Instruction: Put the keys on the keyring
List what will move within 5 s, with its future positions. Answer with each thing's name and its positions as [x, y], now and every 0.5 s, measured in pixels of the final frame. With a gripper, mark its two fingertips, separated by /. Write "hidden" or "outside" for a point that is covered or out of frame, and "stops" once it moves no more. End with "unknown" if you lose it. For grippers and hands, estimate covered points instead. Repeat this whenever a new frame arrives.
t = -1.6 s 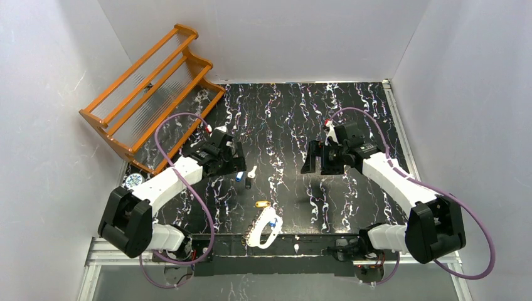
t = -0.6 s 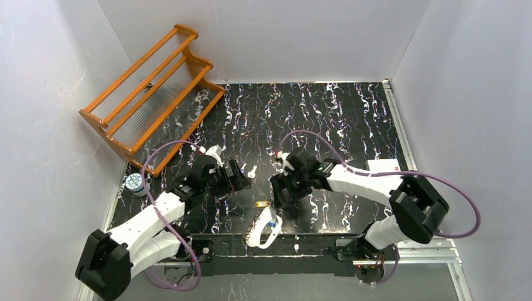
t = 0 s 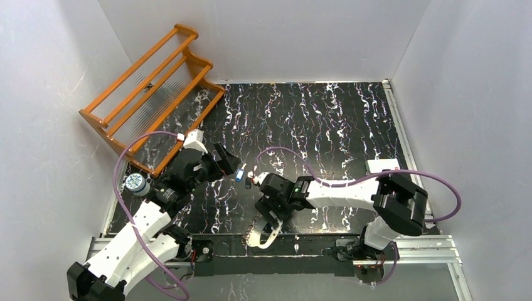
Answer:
large metal keyring with tagged keys: [264, 229] [269, 225] [274, 221] [278, 217] [282, 217] [286, 217] [287, 218] [287, 218] [289, 209] [291, 189] [291, 189]
robot's left gripper: [219, 165]/[239, 158] [215, 169]/[237, 160] [225, 179]/[246, 172] [247, 205]/[263, 201] [269, 201]/[281, 199] [278, 182]/[290, 181] [247, 175]/[263, 172] [240, 179]/[256, 174] [240, 179]/[255, 174] [243, 187]/[259, 182] [255, 195]/[269, 190]
robot's right gripper: [271, 223]/[285, 208] [272, 215]/[283, 205] [290, 191]/[303, 187] [285, 200]/[297, 196] [288, 209]/[296, 208] [289, 205]/[300, 202] [284, 210]/[296, 202] [290, 205]/[297, 200] [291, 198]/[294, 196] [295, 182]/[305, 179] [291, 184]/[303, 180]

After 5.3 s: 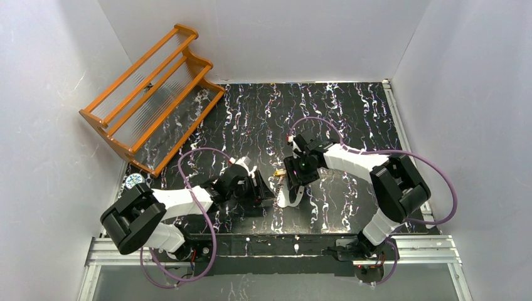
robot's left gripper: [262, 199]/[274, 195] [268, 202]/[277, 199] [260, 196]/[270, 192] [256, 195]/[262, 188] [257, 193]/[261, 188] [255, 188]/[260, 184] [271, 178]/[276, 177] [274, 186]/[279, 187] [274, 181]/[278, 181] [267, 177]/[270, 176] [264, 173]/[267, 171]
robot's right gripper: [290, 188]/[303, 184] [295, 187]/[307, 187] [288, 188]/[299, 187] [280, 186]/[291, 183] [268, 187]/[276, 182] [275, 182]/[282, 178] [290, 184]/[297, 184] [290, 184]/[296, 184] [290, 184]/[297, 184] [286, 176]/[292, 175] [278, 168]/[282, 167]

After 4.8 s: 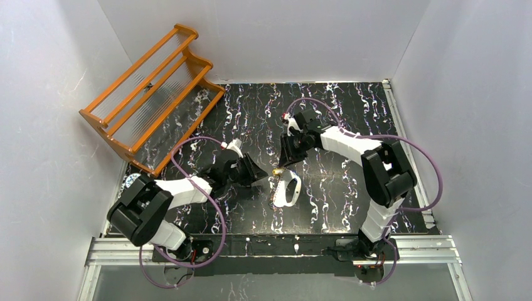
robot's left gripper: [263, 175]/[267, 173] [263, 176]/[266, 174] [262, 177]/[266, 175] [265, 181]/[269, 179] [273, 180]/[276, 178] [274, 178]/[277, 177] [272, 178]/[275, 176] [258, 172]/[267, 171] [259, 171]/[271, 172] [267, 179]/[278, 180] [274, 179]/[280, 180]
robot's right gripper: [279, 165]/[284, 165] [278, 173]/[282, 172] [277, 175]/[281, 173] [279, 173]/[282, 172] [279, 173]/[282, 173] [278, 175]/[280, 174] [277, 174]/[277, 174] [276, 177]/[276, 177] [276, 175]/[276, 175] [281, 188]/[281, 188] [281, 188]/[281, 188]

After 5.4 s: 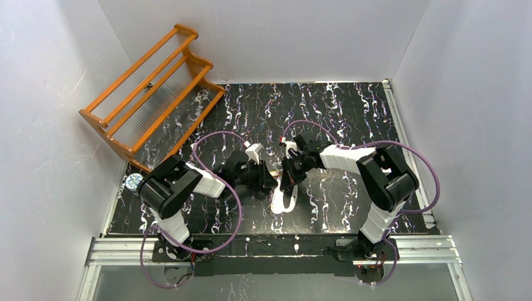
large metal keyring with tagged keys: [284, 193] [284, 193] [284, 191] [278, 176] [278, 171] [283, 174] [286, 177] [283, 175] [280, 174] [281, 173] [282, 178]
robot's left gripper: [275, 183]/[278, 183] [275, 182]/[275, 182] [275, 177]/[276, 177] [276, 158]/[277, 159] [280, 157]/[281, 158] [280, 164]/[281, 165] [282, 166]/[283, 167] [282, 163]/[285, 174] [273, 160]/[276, 180] [272, 173]/[273, 189] [270, 172]/[274, 184]
robot's right gripper: [281, 188]/[281, 188] [281, 188]/[281, 188] [279, 175]/[284, 173] [279, 162]/[286, 155] [281, 168]/[287, 153] [282, 168]/[284, 159] [280, 169]/[281, 167] [280, 166]/[280, 166] [278, 173]/[278, 173] stops

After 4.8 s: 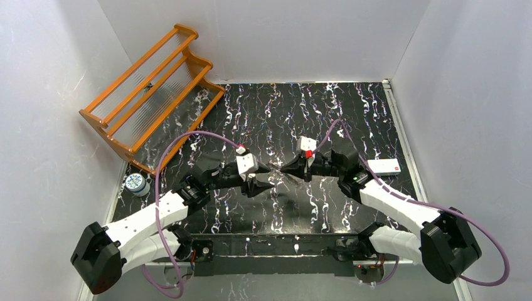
large metal keyring with tagged keys: [281, 173] [284, 189] [283, 193] [287, 198] [287, 200] [287, 199] [288, 197] [288, 195] [285, 192] stops
robot's left gripper: [271, 171]/[274, 185] [271, 173]/[274, 183] [270, 181]/[274, 191] [276, 189]/[278, 197] [279, 189]/[281, 198] [278, 185]/[281, 195] [279, 184]/[281, 192] [280, 185]/[282, 189] [281, 184]/[282, 185] stops
robot's right gripper: [280, 169]/[280, 169] [279, 177]/[279, 177] [278, 180]/[278, 180] [283, 186]/[283, 186] [283, 187]/[283, 187] [283, 186]/[283, 186] [283, 186]/[283, 186] [282, 185]/[282, 185] [282, 184]/[282, 184] [284, 188]/[286, 171] [285, 183]/[286, 178]

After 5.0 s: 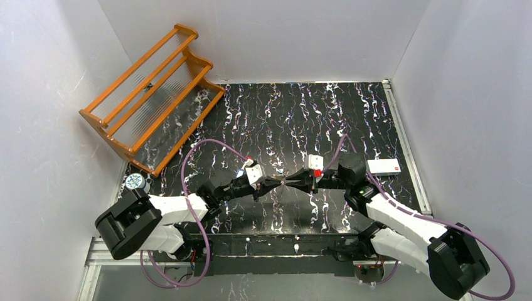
large metal keyring with tagged keys: [282, 190] [287, 194] [285, 193] [282, 189] [279, 186] [276, 182] [273, 178] [269, 165] [263, 161] [257, 156] [257, 155]
robot's left gripper: [281, 182]/[282, 183] [282, 183]/[282, 184] [282, 181]/[284, 187] [283, 184]/[283, 186] [280, 181]/[280, 183] [272, 178]/[273, 180] [268, 172]/[269, 173] [262, 152]/[262, 153] stops
robot's right gripper: [285, 183]/[285, 179] [284, 185]/[284, 182] [284, 184]/[284, 184] [284, 185]/[284, 184] [287, 188]/[290, 162] [285, 188]/[288, 162] [282, 156]/[297, 146] [274, 143]/[281, 145] [265, 148]/[270, 151] [263, 150]/[266, 153] [262, 149]/[262, 149]

